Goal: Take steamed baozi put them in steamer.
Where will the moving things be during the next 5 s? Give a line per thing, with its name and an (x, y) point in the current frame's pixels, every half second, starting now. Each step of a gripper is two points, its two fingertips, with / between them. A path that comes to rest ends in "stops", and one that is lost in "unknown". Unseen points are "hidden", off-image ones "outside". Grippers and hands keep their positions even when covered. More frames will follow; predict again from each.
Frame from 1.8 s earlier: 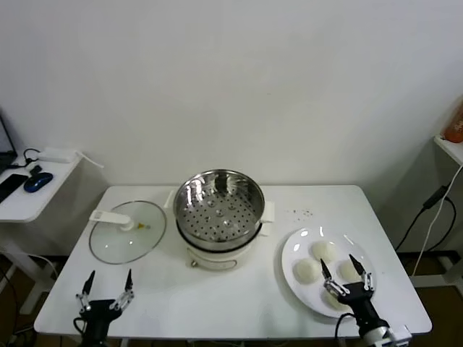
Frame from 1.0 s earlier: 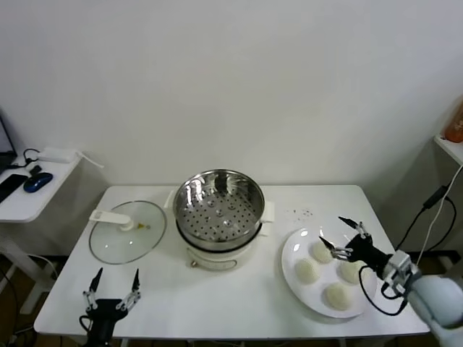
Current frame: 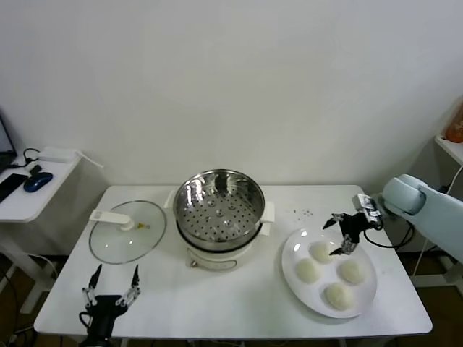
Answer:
white baozi: (323, 252) (323, 252) (323, 252) (323, 251) (322, 250) (321, 232) (307, 200) (272, 180) (233, 177) (223, 184) (222, 190)
robot's right gripper: (325, 231)/(331, 256) (330, 234)/(338, 258) (323, 237)/(332, 260) (319, 238)/(327, 261) (319, 241)/(326, 259) (318, 225)/(330, 243) (298, 194)/(316, 207) (260, 167)/(281, 175) (222, 175)/(243, 179) (213, 182)/(234, 184) (213, 189)/(234, 191)

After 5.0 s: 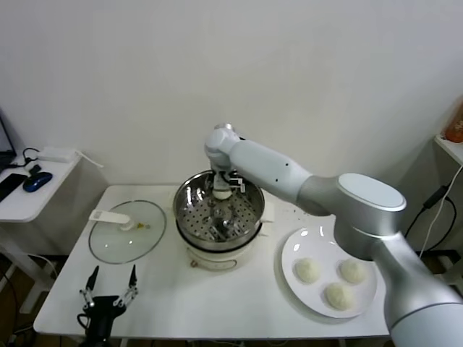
white baozi: (307, 270) (307, 270) (307, 270) (307, 270) (307, 270) (307, 270) (307, 270) (307, 270) (307, 270) (307, 267) (287, 234)
robot's right gripper: (213, 189)/(234, 191) (209, 190)/(234, 192) (218, 179)/(244, 185) (261, 176)/(281, 196) (300, 208)/(310, 234) (310, 242)/(317, 269) (311, 253)/(318, 280) (309, 255)/(315, 281) (308, 259)/(313, 281) (308, 255)/(313, 276) (305, 225)/(310, 246)

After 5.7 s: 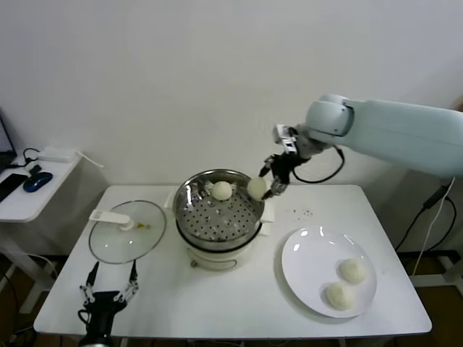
white baozi: (258, 188) (231, 196) (204, 203) (199, 209) stops
robot's right gripper: (262, 178)/(265, 199) (221, 181)/(224, 200) (206, 193)/(209, 212) (201, 200)/(203, 218) (199, 200)/(202, 220) (201, 195)/(204, 218) (235, 187)/(242, 211) (294, 211)/(306, 238) (326, 244)/(339, 272) (334, 263)/(346, 292) (336, 276)/(349, 305)

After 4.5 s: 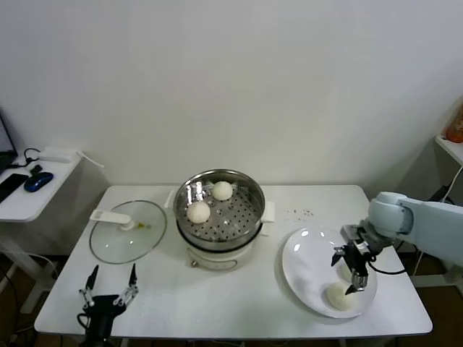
white baozi: (339, 296) (339, 296) (339, 295) (338, 294) (332, 272) (306, 230) (276, 205) (254, 215) (233, 225) (224, 229) (225, 230)
robot's right gripper: (334, 263)/(346, 292) (336, 276)/(349, 305) (337, 280)/(349, 308) (336, 283)/(346, 307) (329, 271)/(342, 295) (305, 219)/(327, 237) (258, 191)/(285, 199) (222, 205)/(248, 206) (212, 224)/(238, 223) (214, 232)/(239, 229) (212, 233)/(239, 230)

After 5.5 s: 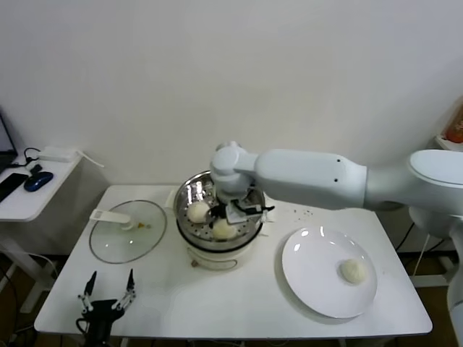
white baozi: (353, 270) (353, 270) (353, 270) (353, 270) (353, 270) (353, 270) (353, 270) (350, 264) (336, 231) (301, 195) (258, 191)
robot's left gripper: (95, 269)/(130, 267) (96, 266)/(131, 264) (98, 264)/(133, 262) (98, 264)/(133, 263) (99, 266)/(134, 265) (99, 267)/(135, 265) (100, 267)/(135, 265) (100, 266)/(136, 265) (102, 262)/(137, 261) stops
robot's right gripper: (213, 228)/(242, 225) (241, 196)/(270, 205) (301, 190)/(319, 214) (339, 229)/(351, 255) (357, 250)/(368, 277) (353, 254)/(363, 281) (350, 257)/(360, 283) (350, 259)/(358, 280) (340, 229)/(345, 249) (308, 187)/(312, 206) (263, 178)/(268, 197)

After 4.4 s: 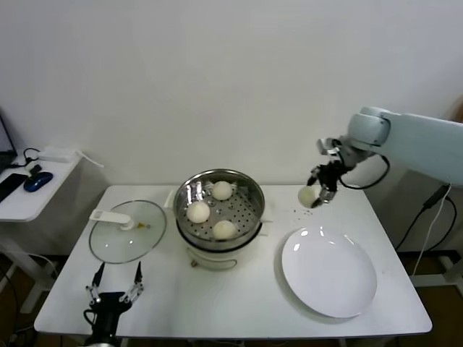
white baozi: (310, 196) (267, 192) (246, 194) (244, 200) (245, 203) stops
robot's right gripper: (316, 192)/(321, 212) (271, 177)/(276, 196) (245, 183)/(250, 201) (244, 189)/(248, 207) (246, 194)/(250, 211) (244, 193)/(250, 214) (244, 187)/(250, 208) (253, 171)/(257, 195) (264, 158)/(258, 184) (283, 156)/(265, 178) (307, 183)/(282, 196)

